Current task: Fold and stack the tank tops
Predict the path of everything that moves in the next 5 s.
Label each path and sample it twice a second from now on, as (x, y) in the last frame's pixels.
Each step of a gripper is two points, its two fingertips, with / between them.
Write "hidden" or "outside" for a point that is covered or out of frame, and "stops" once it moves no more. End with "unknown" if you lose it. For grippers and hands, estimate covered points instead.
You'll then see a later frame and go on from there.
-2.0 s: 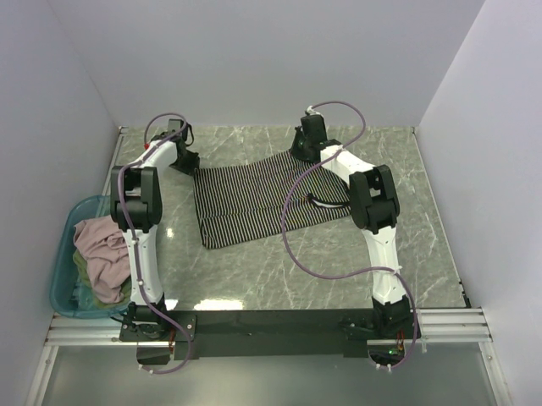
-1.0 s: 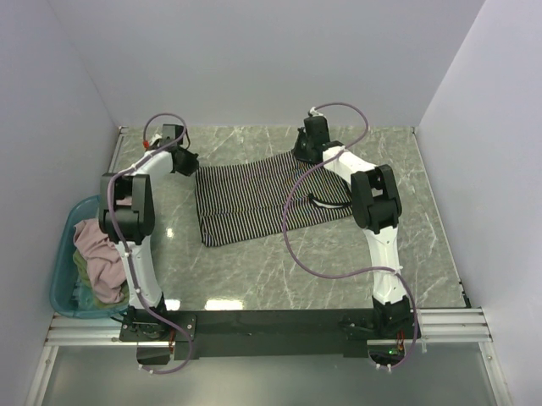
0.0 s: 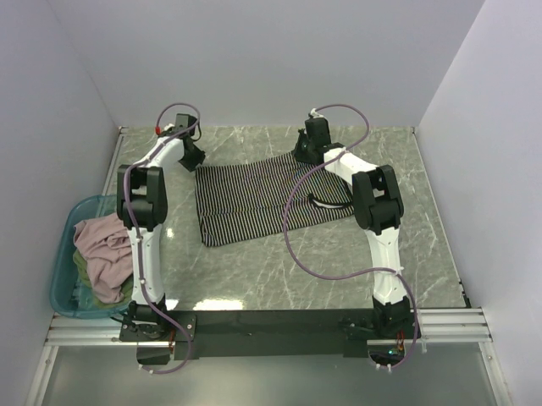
black and white striped tank top: (271, 198) (271, 198) (271, 198) (271, 198) (272, 198) (275, 200) (280, 204) stops
robot's left gripper: (197, 169)/(201, 165) (197, 167)/(202, 164) (199, 170)/(204, 166) (201, 168)/(201, 168) (199, 168)/(199, 168) (201, 175)/(201, 175) (201, 190)/(201, 190) (203, 201)/(203, 201) (203, 203)/(203, 203) (202, 210)/(204, 208) (201, 208)/(205, 206)
robot's right gripper: (294, 154)/(294, 154) (294, 154)/(294, 154) (294, 154)/(294, 154) (294, 154)/(294, 154) (296, 159)/(296, 159) (300, 160)/(300, 160) (304, 174)/(304, 174) (306, 180)/(306, 180) (307, 185)/(307, 185) (306, 183)/(312, 185) (304, 171)/(312, 174)

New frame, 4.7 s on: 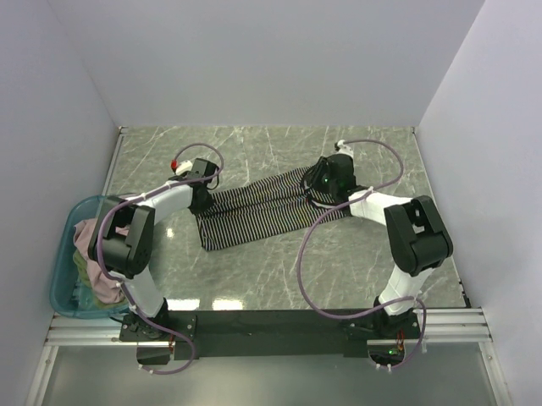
robot's left gripper: (202, 210)/(205, 208) (202, 208)/(205, 206) (202, 208)/(205, 206) (203, 208)/(205, 206) (202, 208)/(207, 206) (205, 193)/(212, 190) (244, 197)/(246, 196) (249, 202)/(251, 201) stops
robot's right gripper: (307, 177)/(313, 180) (301, 177)/(309, 180) (298, 183)/(303, 184) (304, 192)/(304, 192) (306, 196)/(306, 196) (305, 194)/(305, 194) (299, 184)/(308, 187) (317, 169)/(327, 173) (342, 150)/(352, 154) (346, 159)/(358, 163) (347, 157)/(357, 161)

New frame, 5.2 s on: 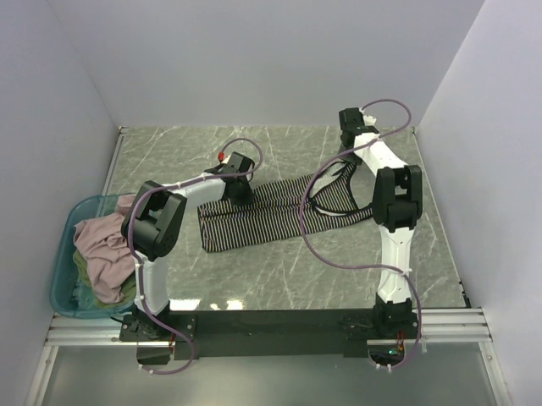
robot's left gripper: (251, 203)/(251, 203) (251, 203)/(251, 203) (250, 204)/(250, 204) (248, 207)/(248, 207) (246, 208)/(246, 208) (246, 210)/(246, 210) (247, 211)/(247, 211) (247, 209)/(247, 209) (246, 210)/(246, 210) (246, 205)/(246, 205) (235, 214)/(235, 214)
robot's right gripper: (347, 160)/(356, 163) (351, 170)/(351, 170) (360, 159)/(360, 159) (360, 170)/(360, 170) (358, 181)/(359, 182) (359, 178)/(362, 183) (334, 176)/(338, 180) (305, 194)/(310, 197) (306, 196)/(306, 196) (305, 203)/(305, 203) (305, 204)/(308, 205)

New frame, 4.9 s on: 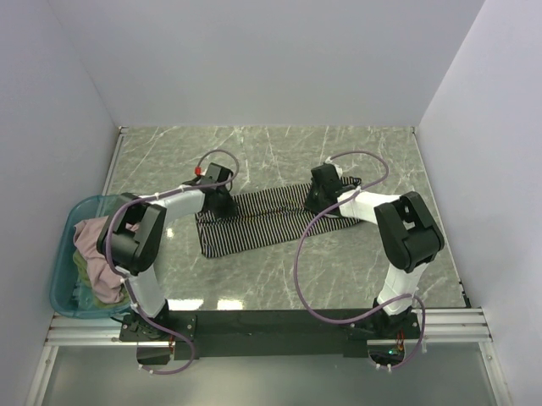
black and white striped tank top: (280, 217) (279, 221) (292, 233) (302, 236) (302, 236) (299, 236) (306, 233) (326, 212) (321, 207) stops
robot's left gripper: (236, 214)/(236, 214) (233, 219)/(233, 219) (251, 239)/(251, 239) (278, 250)/(278, 250) (282, 221)/(287, 221) (269, 235)/(278, 240) (276, 240)/(282, 240) (307, 228)/(311, 227) (285, 229)/(298, 226) (272, 258)/(289, 257) (291, 258)/(295, 258)
robot's right gripper: (306, 204)/(307, 205) (313, 193)/(318, 196) (320, 187)/(326, 190) (329, 179)/(336, 182) (348, 186)/(356, 192) (346, 214)/(355, 221) (334, 192)/(343, 197) (323, 166)/(333, 170) (343, 155)/(357, 163) (343, 232)/(358, 240) (341, 240)/(356, 248)

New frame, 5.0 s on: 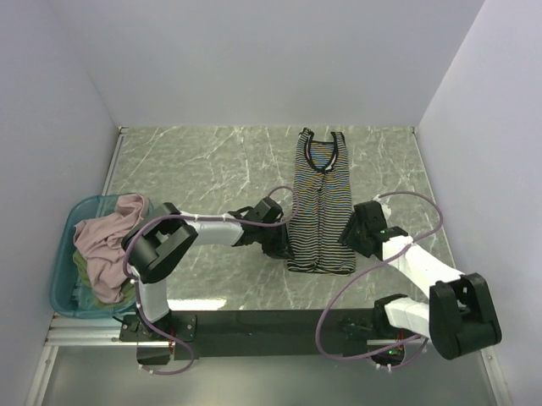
black and white striped tank top: (322, 206) (301, 208) (301, 210) (300, 210) (300, 211) (300, 211) stops
robot's left gripper: (291, 258)/(293, 258) (254, 247)/(254, 247) (252, 258)/(260, 256) (266, 244)/(273, 243) (279, 263)/(286, 263) (273, 260)/(281, 261) (275, 256)/(283, 257) (284, 265)/(290, 265) (280, 263)/(289, 264) (241, 259)/(258, 256) (250, 264)/(261, 262)
robot's right gripper: (341, 240)/(355, 248) (321, 241)/(336, 247) (306, 268)/(322, 273) (314, 278)/(316, 279) (312, 279)/(320, 283) (314, 261)/(324, 265) (312, 273)/(312, 273) (314, 277)/(314, 277) (317, 274)/(328, 280) (311, 276)/(325, 282) (310, 276)/(318, 280)

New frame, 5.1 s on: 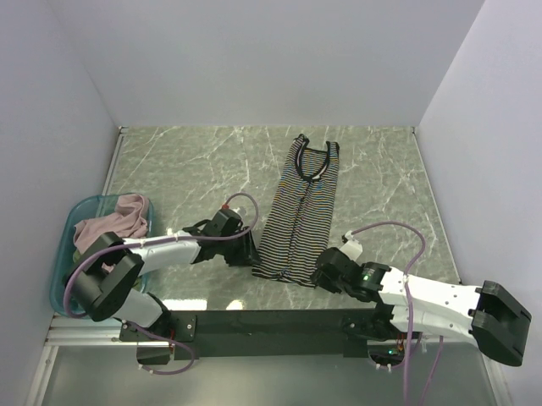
black and white striped tank top: (301, 216) (296, 220) (291, 225) (295, 213) (297, 201) (303, 184) (303, 184) (303, 184) (303, 184) (301, 191) (291, 209)
robot's left gripper: (252, 265)/(261, 263) (256, 269)/(256, 269) (249, 288)/(249, 288) (258, 234)/(258, 234) (271, 193)/(271, 193) (278, 177)/(281, 176) (260, 165)/(275, 158) (244, 213)/(259, 205) (259, 216)/(273, 208) (257, 220)/(271, 211) (229, 218)/(243, 207)
robot's right gripper: (312, 278)/(317, 280) (317, 281)/(317, 281) (307, 296)/(307, 296) (318, 253)/(318, 253) (322, 211)/(322, 211) (323, 198)/(325, 199) (328, 183)/(339, 190) (316, 197)/(327, 201) (314, 213)/(325, 216) (310, 225)/(321, 227) (268, 252)/(280, 252)

